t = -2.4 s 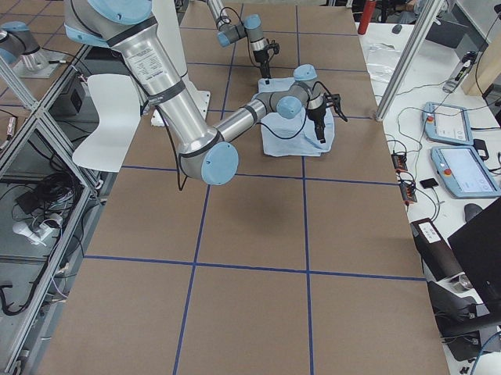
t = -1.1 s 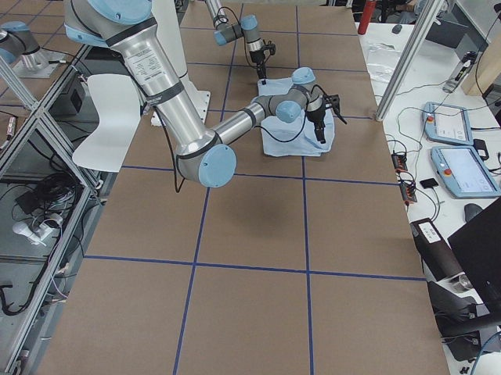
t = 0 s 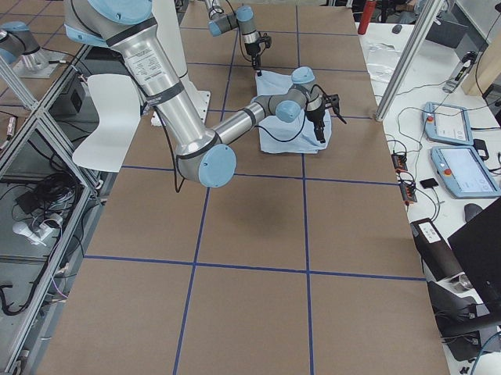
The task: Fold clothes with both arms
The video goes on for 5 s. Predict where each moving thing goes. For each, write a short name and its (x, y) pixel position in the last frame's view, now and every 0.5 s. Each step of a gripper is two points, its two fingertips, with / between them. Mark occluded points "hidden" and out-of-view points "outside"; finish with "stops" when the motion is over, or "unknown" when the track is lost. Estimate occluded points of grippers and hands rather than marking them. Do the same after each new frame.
light blue garment: (294, 114) (300, 109) (307, 103) (314, 98) stops
robot's left gripper: (260, 77)/(260, 77) (284, 66)/(284, 66) (325, 65)/(325, 66) (342, 65)/(342, 66) (335, 60)/(332, 69) (333, 57)/(330, 67) stops
robot's right gripper: (323, 128)/(323, 143) (320, 126)/(321, 140) (310, 113)/(310, 128) (302, 102)/(301, 117) (292, 96)/(287, 109) (279, 103)/(271, 114) (279, 111)/(272, 120) stops

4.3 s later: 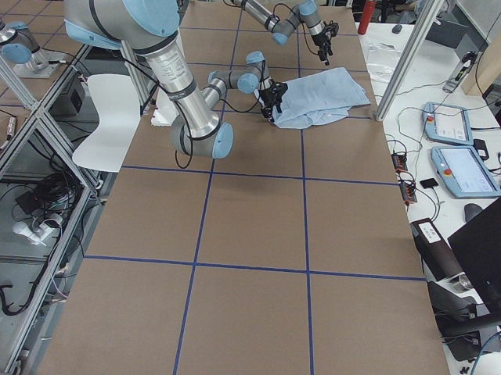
robot's left gripper: (332, 56)/(328, 65) (331, 56)/(328, 65) (331, 56)/(328, 65) (331, 56)/(328, 65) (330, 57)/(327, 65) (305, 61)/(302, 67) (271, 77)/(270, 81) (261, 85)/(262, 89) (259, 88)/(260, 91) stops
robot's right gripper: (280, 114)/(274, 122) (279, 114)/(272, 122) (278, 114)/(271, 122) (275, 116)/(272, 120) (274, 114)/(273, 114) (274, 110)/(274, 110) stops

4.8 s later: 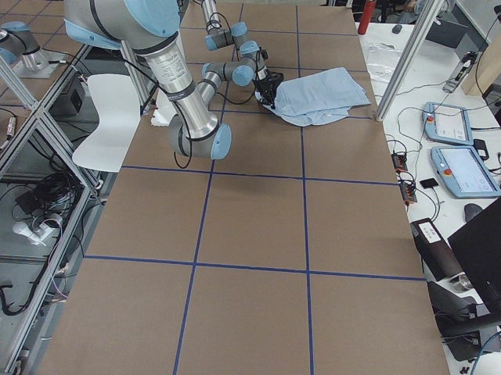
light blue garment: (315, 97) (303, 102) (290, 106) (277, 109) (271, 109) (275, 109) (280, 110) (283, 110) (286, 111) stops
robot's left gripper: (259, 90)/(260, 92) (258, 91)/(258, 91) (252, 85)/(252, 85) (232, 71)/(232, 71) (227, 68)/(227, 68) (245, 72)/(245, 72) (273, 71)/(273, 71) (293, 75)/(293, 75) (300, 78)/(300, 78) (303, 84)/(303, 84) (305, 79)/(305, 84)
robot's right gripper: (274, 108)/(274, 109) (274, 109)/(274, 109) (260, 109)/(260, 109) (231, 96)/(231, 96) (235, 96)/(235, 96) (256, 99)/(256, 99) (273, 100)/(273, 101) (290, 103)/(290, 103) (304, 103)/(304, 103) (312, 106)/(312, 106) (318, 100)/(315, 106)

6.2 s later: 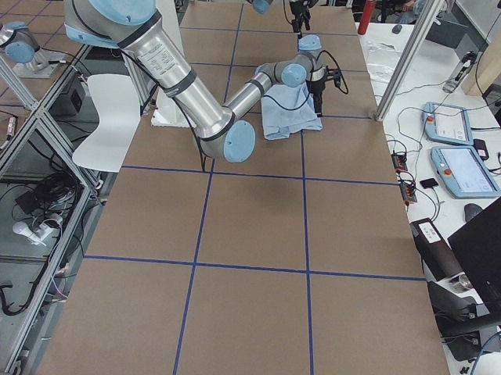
robot's left gripper: (308, 25)/(301, 33) outside/(296, 5) outside outside outside/(273, 0) outside/(272, 1) outside outside stops
robot's right gripper: (322, 109)/(323, 123) (327, 159)/(336, 177) (300, 211)/(308, 235) (283, 227)/(286, 253) (271, 235)/(273, 261) (267, 224)/(268, 251) (254, 228)/(254, 255) stops

